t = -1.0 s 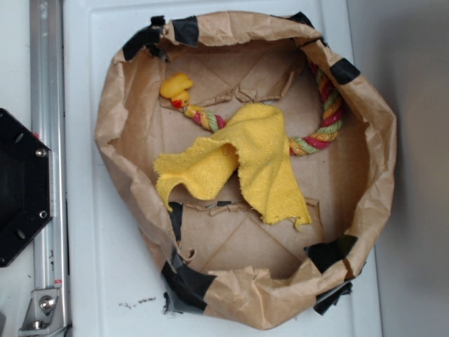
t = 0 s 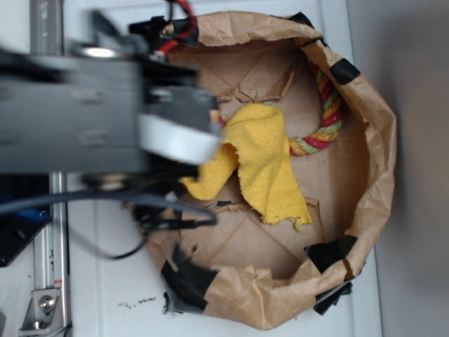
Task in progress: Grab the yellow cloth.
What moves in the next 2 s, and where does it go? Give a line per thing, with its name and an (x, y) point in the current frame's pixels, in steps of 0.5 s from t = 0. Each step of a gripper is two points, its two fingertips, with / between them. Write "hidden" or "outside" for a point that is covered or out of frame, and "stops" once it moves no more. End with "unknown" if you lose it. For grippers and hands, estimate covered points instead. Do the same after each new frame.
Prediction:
yellow cloth: (239, 163) (240, 163) (249, 161) (257, 160) (262, 159)
robot gripper: (175, 90)/(175, 167) (260, 98)/(258, 165) (271, 107)/(269, 153) (282, 115)/(281, 141) (289, 119)/(288, 133)

